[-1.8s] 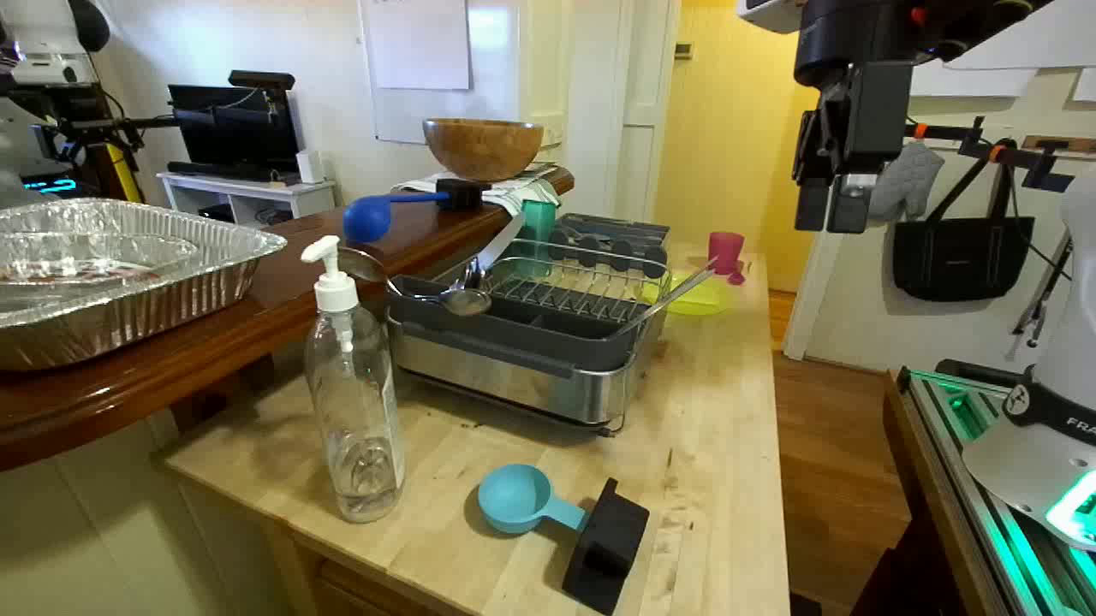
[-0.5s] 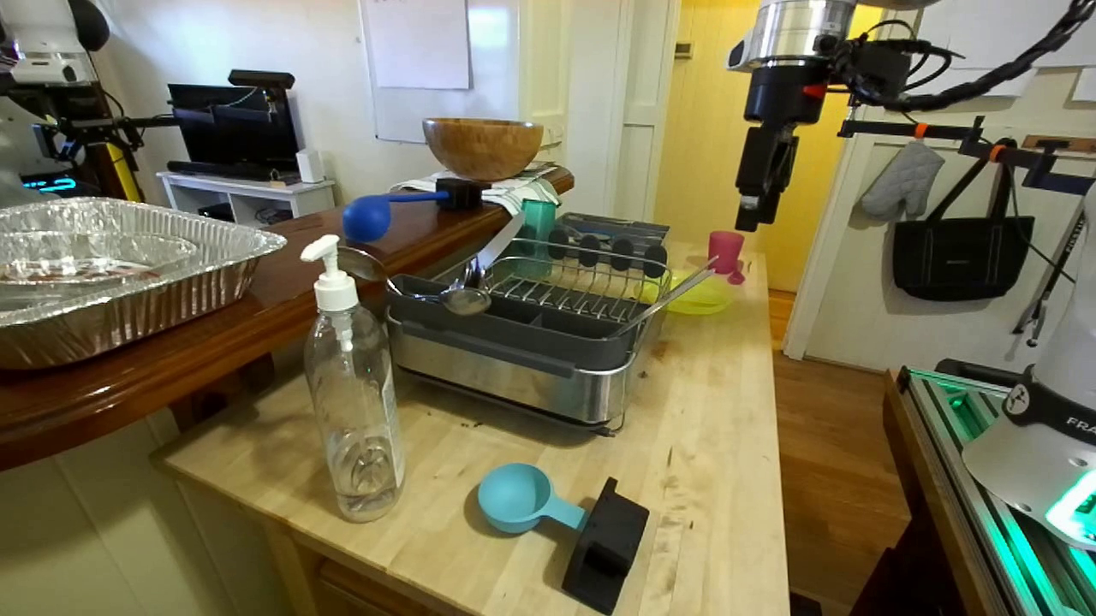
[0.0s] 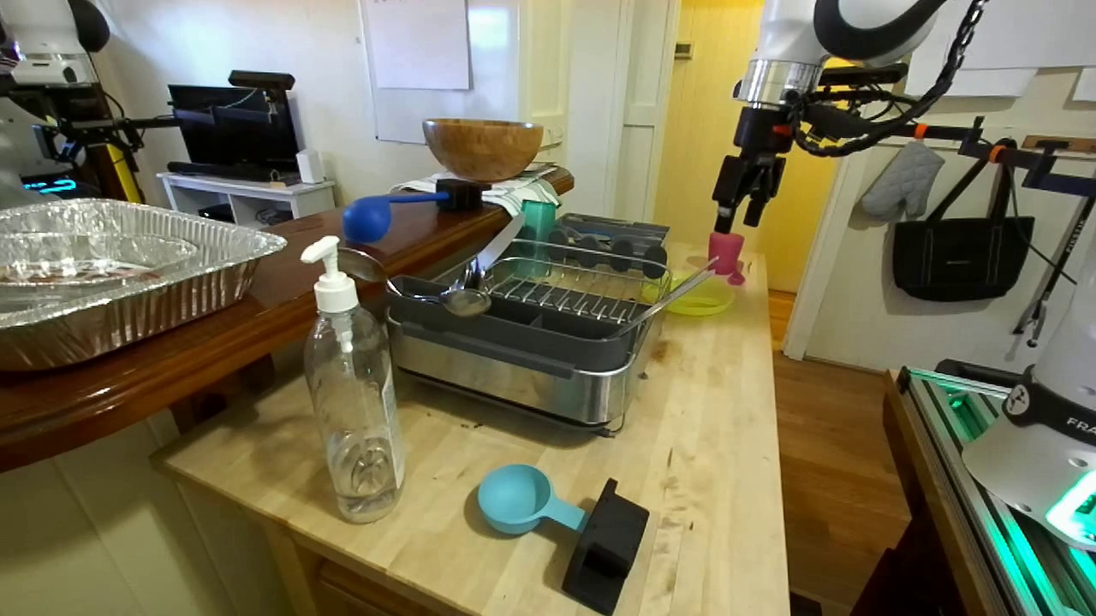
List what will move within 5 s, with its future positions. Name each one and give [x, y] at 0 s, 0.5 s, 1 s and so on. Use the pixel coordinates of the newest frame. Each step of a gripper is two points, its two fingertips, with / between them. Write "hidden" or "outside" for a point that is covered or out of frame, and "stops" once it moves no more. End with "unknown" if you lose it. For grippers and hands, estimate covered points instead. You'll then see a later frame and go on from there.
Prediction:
green plastic spoon: [683, 284] [683, 284] [683, 284] [683, 284] [683, 284] [683, 284] [683, 284] [683, 284] [682, 283] [682, 282] [679, 262]
gripper: [749, 226]/[723, 233] [760, 234]/[731, 242] [765, 235]/[737, 243] [751, 233]/[728, 243] [739, 256]/[730, 270] [718, 267]/[712, 282] [694, 279]/[689, 293] [678, 288]/[672, 305] [664, 296]/[662, 304] [663, 297]/[662, 301] [663, 274]/[663, 277]

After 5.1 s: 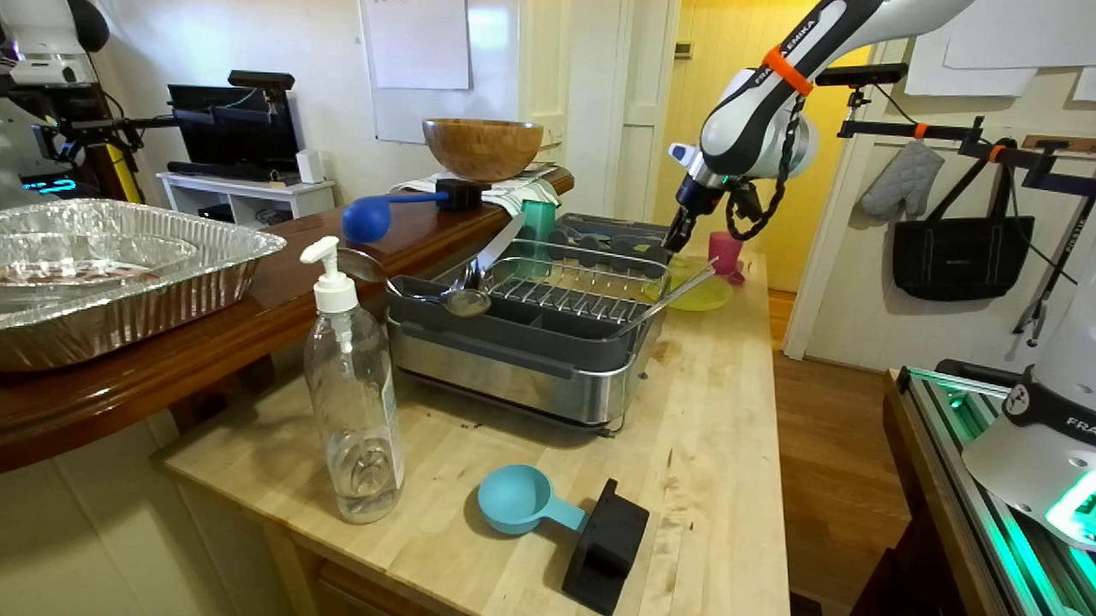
green plastic spoon: [678, 255] [659, 202] [628, 197] [597, 196] [579, 196] [574, 197] [562, 208] [549, 220] [536, 233] [521, 244] [505, 256]
gripper: [662, 260]/[662, 263] [647, 205]/[647, 208] [613, 179]/[614, 181] [577, 187]/[579, 189] [567, 200]/[570, 202] [563, 200]/[566, 202] [548, 200]/[553, 202] [536, 208]/[544, 211] [525, 239]/[535, 244] [499, 248]/[509, 254] [486, 262]/[495, 269]

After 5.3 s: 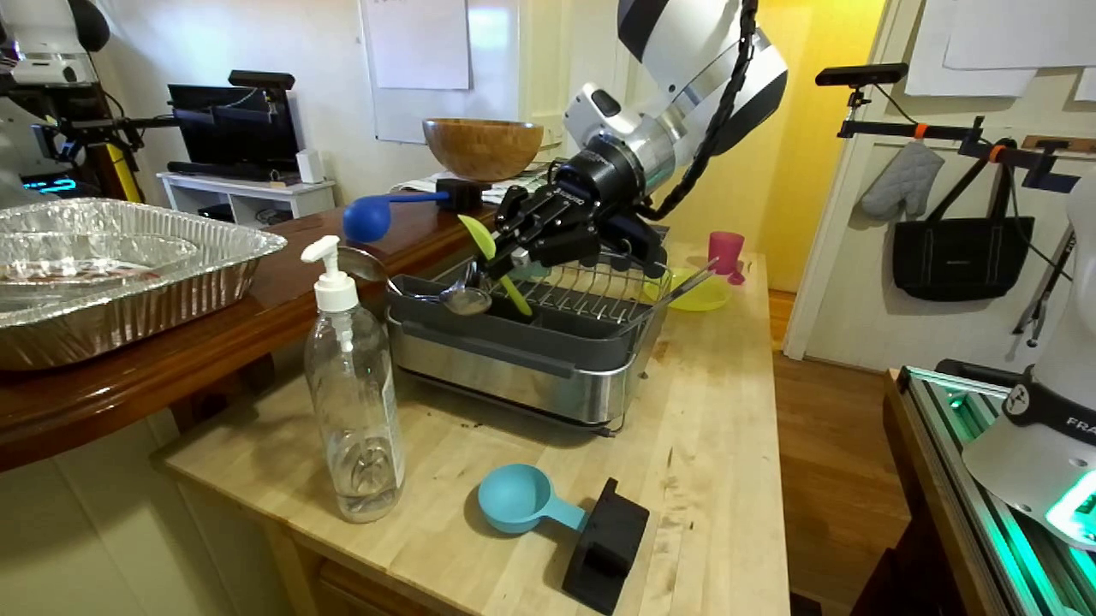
green plastic spoon: [495, 264] [498, 263] [502, 261] [511, 261] [528, 258] [528, 256] [521, 261] [512, 272] [502, 290] [492, 308] [493, 316]
metal table knife: [483, 262] [483, 262] [483, 262] [484, 261] [485, 259] [484, 259] [475, 261] [467, 261] [460, 258] [452, 255] [450, 258]
gripper: [482, 268]/[492, 275] [486, 268]/[496, 275] [490, 264]/[500, 271] [497, 265]/[508, 273] [521, 264]/[533, 270] [519, 258]/[531, 265] [512, 261]/[523, 268] [503, 271]/[514, 278] [489, 269]/[509, 282] [478, 251]/[532, 285] [477, 219]/[537, 256]

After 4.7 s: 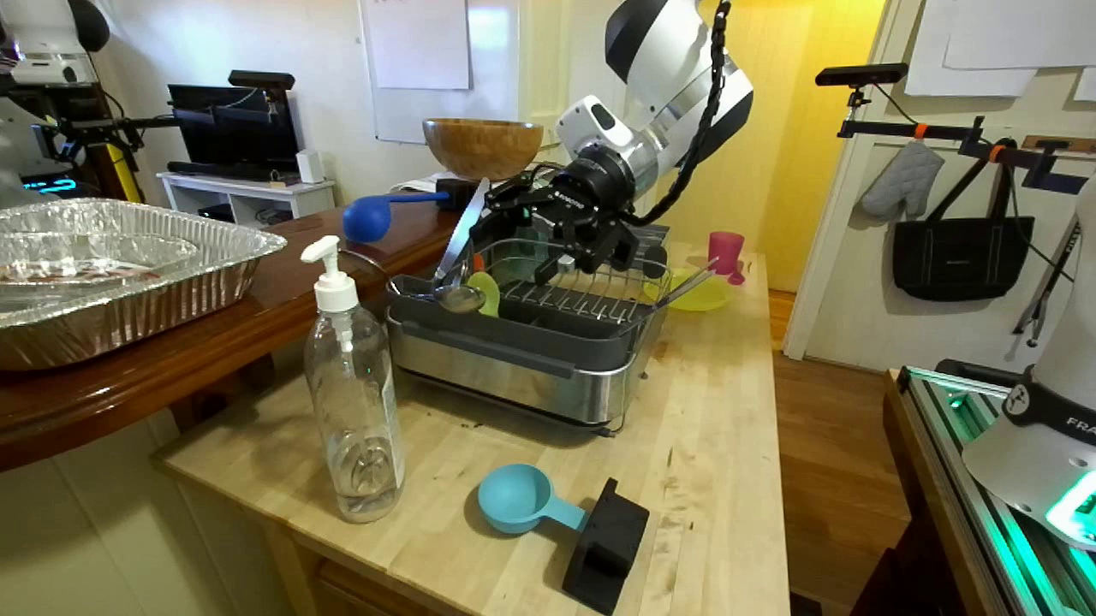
metal table knife: [450, 255] [457, 258] [485, 258] stops
gripper: [477, 242]/[539, 280] [479, 204]/[535, 240] [498, 177]/[542, 206] [537, 187]/[564, 212] [591, 206]/[604, 228] [634, 173]/[636, 191] [664, 170]/[657, 185] [698, 194]/[682, 204] [730, 206]/[712, 213] stops

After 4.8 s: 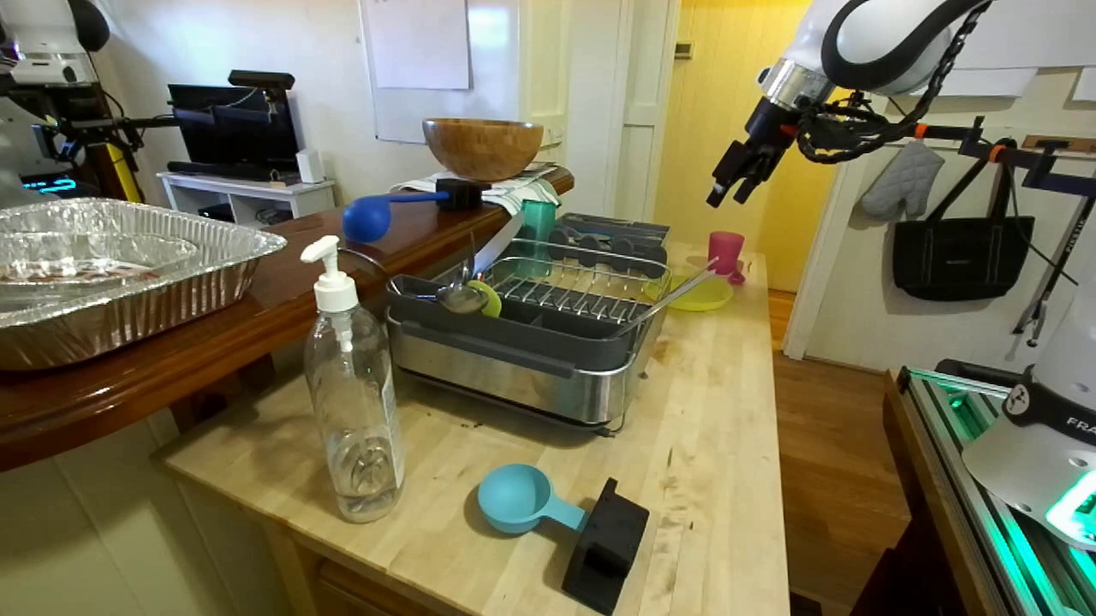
lime green plate: [687, 291] [687, 291] [687, 291] [687, 291] [687, 291] [687, 291] [687, 291] [686, 291] [687, 291] [700, 287] [702, 273]
gripper: [736, 202]/[712, 206] [727, 212]/[696, 217] [710, 227]/[678, 233] [696, 236]/[672, 244] [704, 242]/[697, 254] [715, 263]/[717, 279] [712, 278]/[714, 296] [708, 287]/[709, 308] [705, 302]/[705, 310] [694, 300]/[693, 301] [693, 275]/[692, 276]

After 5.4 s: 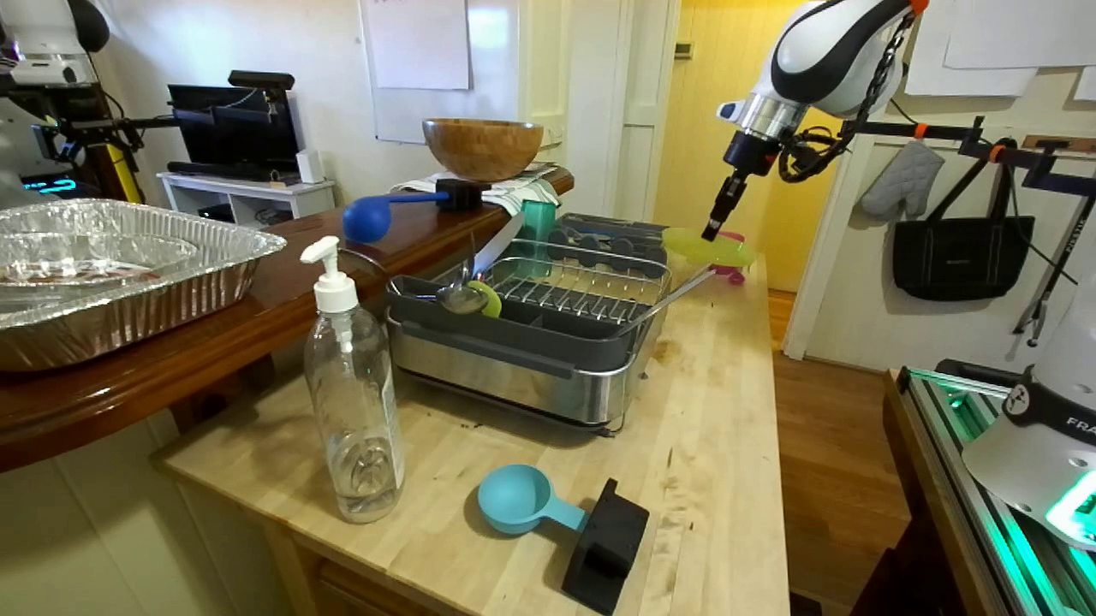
lime green plate: [707, 248] [706, 220] [688, 201] [669, 187] [658, 182] [654, 186] [647, 190] [635, 193] [615, 194] [608, 195] [599, 187]
gripper: [708, 239]/[707, 239] [711, 201]/[711, 201] [695, 172]/[695, 172] [676, 154]/[676, 152] [672, 143]/[673, 141] [677, 146]/[677, 144] [675, 155]/[676, 153] [651, 155]/[652, 153] [621, 158]/[621, 156] [617, 158]/[617, 156] [601, 147]/[600, 145]

